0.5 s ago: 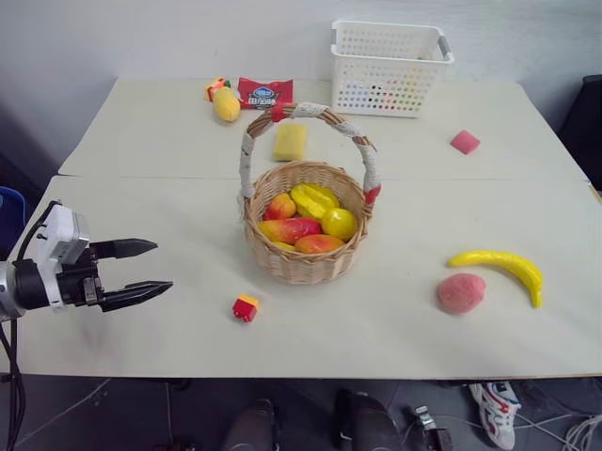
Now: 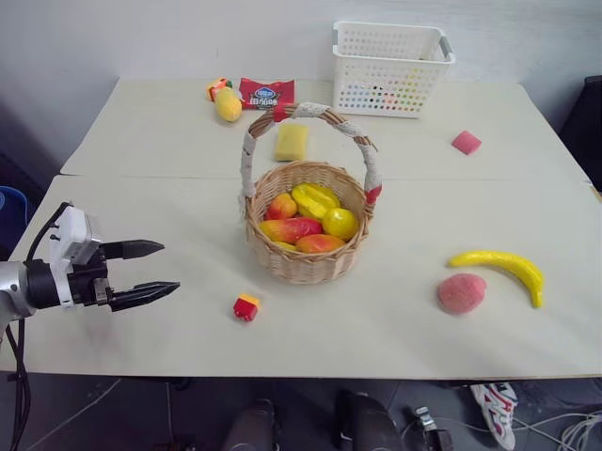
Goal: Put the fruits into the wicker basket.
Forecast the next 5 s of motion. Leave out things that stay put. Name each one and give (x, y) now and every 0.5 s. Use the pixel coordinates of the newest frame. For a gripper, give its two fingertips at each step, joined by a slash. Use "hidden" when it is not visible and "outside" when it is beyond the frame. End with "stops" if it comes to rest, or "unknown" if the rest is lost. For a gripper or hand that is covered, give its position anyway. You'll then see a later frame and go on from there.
red and yellow toy block: (246, 307) (246, 307) (246, 307) (236, 297) (195, 284) (145, 277) (135, 275) stops
pink peach: (462, 292) (462, 292) (462, 292) (462, 292) (462, 292) (462, 292) (462, 292) (458, 291) (417, 272) (329, 230) (291, 219)
left gripper: (165, 246)/(181, 284) (205, 262)/(210, 301) (246, 278)/(240, 318) (245, 285)/(242, 313) (190, 259)/(205, 281) (121, 208)/(152, 235) (246, 234)/(248, 286) (311, 241)/(303, 299) (302, 219)/(298, 275) (284, 196)/(288, 249) (289, 189)/(292, 241)
right gripper: outside outside (411, 263)/(419, 335) (401, 257)/(408, 326) (404, 250)/(404, 311) (440, 240)/(422, 282) (484, 262)/(452, 286) (473, 272)/(442, 288) (424, 256)/(395, 272) (340, 205)/(309, 229) (389, 207)/(355, 233)

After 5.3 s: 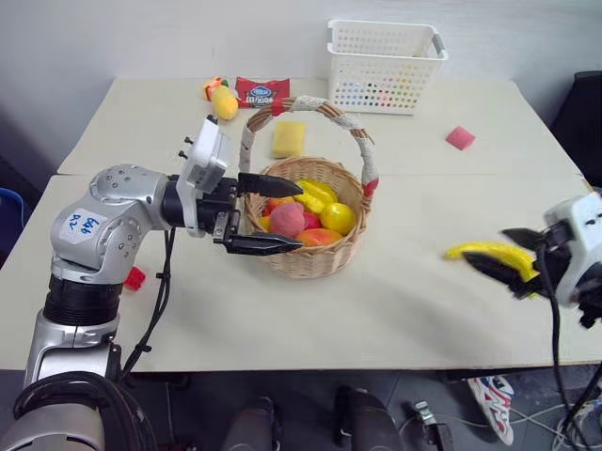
pink peach: (291, 219) (291, 219) (291, 219) (291, 219) (291, 219) (291, 222) (292, 223) (293, 222) (370, 219) (466, 216) (505, 215)
yellow banana: (504, 266) (504, 266) (499, 267) (420, 238) (308, 192) (297, 194) (299, 197) (301, 196) (385, 199) (490, 204) (534, 208)
wicker basket: (309, 207) (309, 207) (309, 207) (309, 207) (309, 207) (309, 207) (309, 207) (309, 202) (388, 204) (487, 209) (529, 212)
left gripper: (304, 192)/(304, 244) (303, 195)/(306, 247) (301, 186)/(304, 239) (277, 182)/(283, 232) (261, 171)/(270, 224) (260, 170)/(271, 221) (279, 172)/(287, 225) (284, 171)/(291, 224) (293, 168)/(299, 220) (305, 163)/(309, 214) (310, 163)/(313, 214)
right gripper: (500, 231)/(462, 254) (532, 260)/(503, 269) (520, 266)/(500, 276) (434, 237)/(419, 252) (334, 193)/(318, 208) (326, 195)/(304, 218) (372, 179)/(342, 197) (376, 163)/(355, 173) (456, 181)/(438, 189) (559, 207)/(540, 216) (595, 221)/(575, 229)

